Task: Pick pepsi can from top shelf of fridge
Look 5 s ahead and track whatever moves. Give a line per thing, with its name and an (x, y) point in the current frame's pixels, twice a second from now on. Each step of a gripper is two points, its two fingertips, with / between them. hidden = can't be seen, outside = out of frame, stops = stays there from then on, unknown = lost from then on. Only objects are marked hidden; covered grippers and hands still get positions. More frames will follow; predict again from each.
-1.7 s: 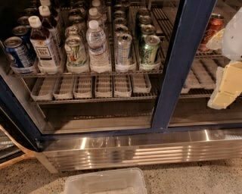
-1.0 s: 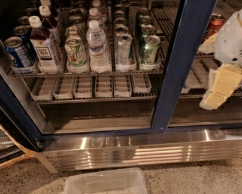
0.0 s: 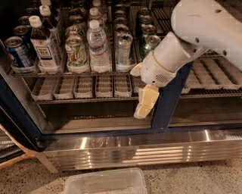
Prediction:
robot gripper with yellow fingers: (131, 73)/(136, 117) (112, 77)/(114, 126) (105, 77)/(105, 128) (98, 76)/(99, 127) (82, 77)/(87, 129) (49, 80)/(56, 138) (15, 82)/(25, 147) (0, 86)/(5, 154) (0, 83)/(0, 152) (4, 84)/(0, 153) (14, 85)/(0, 156)

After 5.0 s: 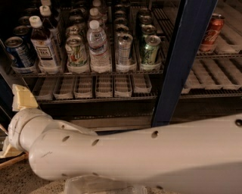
robot gripper with yellow fingers: (14, 85)/(0, 156) (18, 78)/(2, 148) (22, 72)/(4, 139) (27, 63)/(5, 128) (30, 56)/(4, 114) (29, 50)/(2, 104) (18, 47)/(0, 104) (10, 48)/(0, 105) (10, 52)/(0, 103) (10, 56)/(0, 102) (13, 51)/(0, 97)

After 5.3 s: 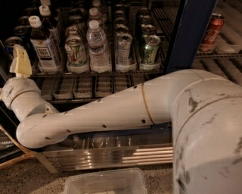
robot gripper with yellow fingers: (17, 45)/(0, 92) (14, 40)/(0, 85) (9, 27)/(0, 74) (2, 10)/(0, 61) (0, 33)/(0, 84) (10, 59)/(0, 107) (11, 59)/(0, 104) (12, 54)/(0, 95) (22, 60)/(0, 96) (18, 71)/(0, 107) (16, 70)/(0, 106)

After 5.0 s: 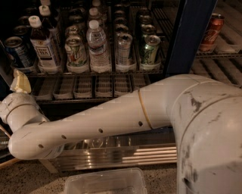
robot gripper with yellow fingers: (16, 70)/(0, 106) (20, 56)/(0, 94) (28, 40)/(0, 78) (25, 43)/(0, 83) (21, 47)/(0, 87) (21, 50)/(0, 88) (22, 52)/(0, 89) (23, 48)/(0, 85) (25, 44)/(0, 81) (26, 42)/(0, 78) (28, 44)/(0, 77)

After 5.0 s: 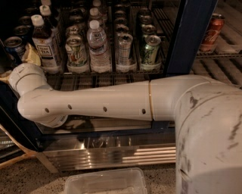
blue Pepsi can: (19, 54) (19, 54) (19, 54) (18, 53) (17, 52) (18, 52) (18, 52) (18, 53) (20, 56) (17, 59) (15, 61)
blue Pepsi can: (26, 43) (26, 43) (26, 43) (22, 42) (19, 41) (19, 41) (19, 41) (20, 42) (26, 42) (24, 46) (21, 52)
blue Pepsi can: (30, 33) (30, 33) (30, 33) (30, 33) (31, 32) (31, 32) (31, 32) (31, 32) (31, 32) (31, 35) (27, 41)
blue Pepsi can: (35, 23) (35, 23) (35, 23) (35, 23) (35, 23) (35, 23) (35, 23) (35, 23) (35, 23) (35, 25) (32, 31)
tea bottle with white cap: (46, 45) (50, 46) (52, 46) stops
robot gripper with yellow fingers: (28, 44)/(0, 77) (28, 42)/(0, 74) (27, 41)/(0, 71) (22, 36)/(0, 58) (20, 33)/(0, 52) (22, 34)/(1, 53) (22, 34)/(2, 53) (22, 36)/(2, 54) (25, 39)/(4, 57) (17, 38)/(1, 61) (13, 38)/(0, 63)

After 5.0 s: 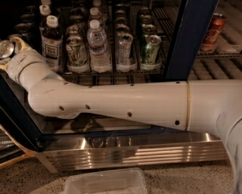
blue Pepsi can: (15, 61) (14, 64) (15, 74) (18, 76) (17, 77) (30, 60) (43, 47) (59, 37) (57, 36) (55, 39) (53, 41)
robot gripper with yellow fingers: (13, 38)/(0, 63) (11, 41)/(0, 68) (12, 52)/(0, 80) (16, 54)/(0, 82) (16, 55)/(0, 82) (33, 38)/(6, 53) (48, 26)/(19, 36) (64, 16)/(37, 24) (63, 15)/(35, 23) (61, 17)/(33, 25) (59, 18)/(30, 26)

